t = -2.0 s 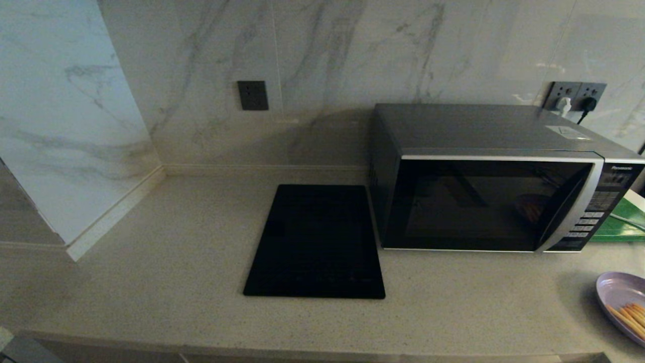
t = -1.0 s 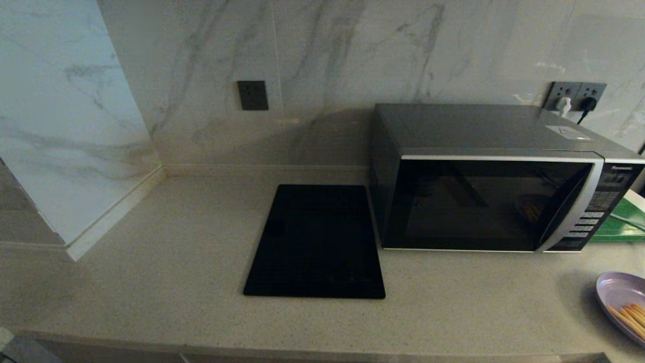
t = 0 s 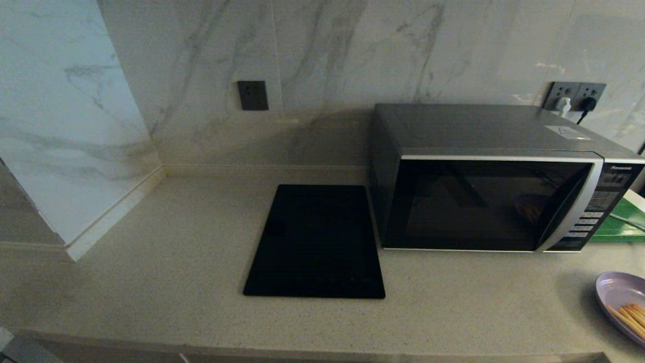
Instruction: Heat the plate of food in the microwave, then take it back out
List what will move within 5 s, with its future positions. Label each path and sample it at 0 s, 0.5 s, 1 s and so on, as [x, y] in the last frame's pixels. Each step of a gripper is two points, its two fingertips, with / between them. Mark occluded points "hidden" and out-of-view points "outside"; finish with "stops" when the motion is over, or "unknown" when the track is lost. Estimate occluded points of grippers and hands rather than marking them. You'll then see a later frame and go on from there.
right gripper: outside outside outside outside outside outside outside [542, 239]/[556, 253] [538, 226]/[542, 245] [536, 226]/[549, 232] [539, 224]/[551, 229]

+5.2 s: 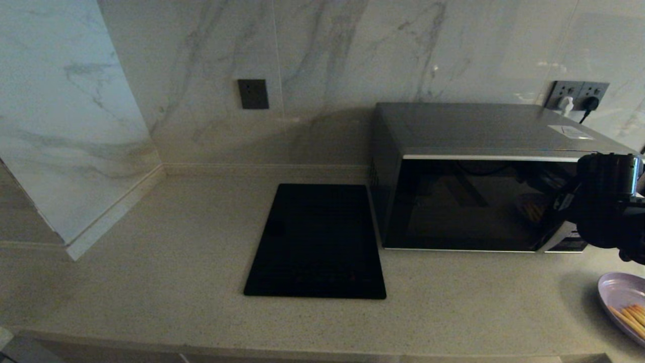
silver microwave: [501, 177] [503, 177] [505, 177] [507, 178] [509, 179] [511, 179] [513, 180] [515, 181] [519, 183] [524, 185] [531, 189]
black glass microwave door: [486, 204] [488, 204] [491, 205] [493, 206] [495, 206] [497, 207] [500, 208] [503, 210] [507, 212] [512, 214] [520, 219]
right gripper: [540, 223]/[552, 228] [546, 223]/[556, 229] [551, 225]/[558, 230] [554, 224]/[560, 228] [555, 224]/[561, 228] [557, 224]/[563, 228] [559, 224]/[565, 228] [563, 225]/[569, 229] [568, 226]/[574, 230] [575, 228]/[581, 232] [586, 235]/[592, 239]

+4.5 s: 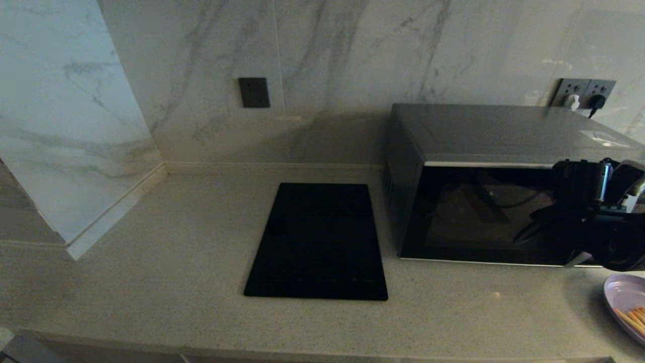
silver microwave: [524, 185] [530, 189] [537, 193] stops
black glass microwave door: [512, 214] [520, 219] [527, 224] [534, 228] stops
purple plate of fries: [633, 308] [637, 313] [641, 318] stops
right gripper: [574, 228]/[580, 232] [585, 234]/[591, 238] [596, 240]/[602, 245] [606, 248]/[612, 252] [611, 253]/[619, 258] [604, 259]/[628, 264] [606, 261]/[639, 272] outside outside outside outside

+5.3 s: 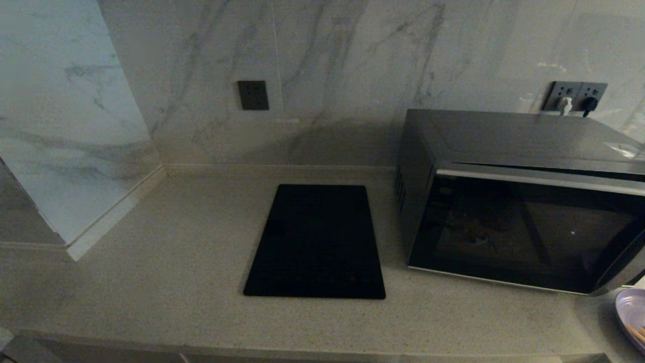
black glass microwave door: [535, 232] [535, 232] [535, 232] [539, 243] [543, 257] [537, 287] [500, 305] [453, 309] [495, 306] [517, 300] [521, 298]

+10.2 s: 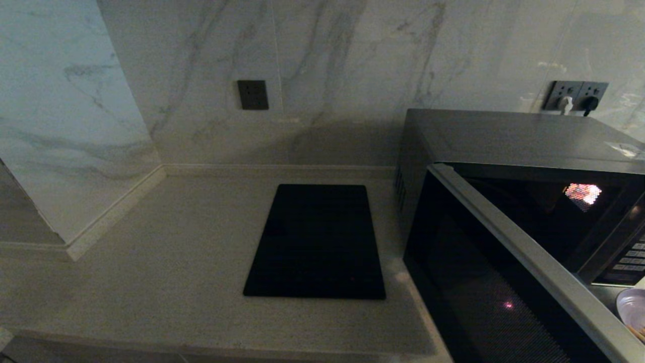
purple plate of fries: [641, 321] [641, 321] [641, 321] [641, 321] [642, 321] [643, 322] hidden [644, 310] [644, 319] [641, 327] [638, 336]

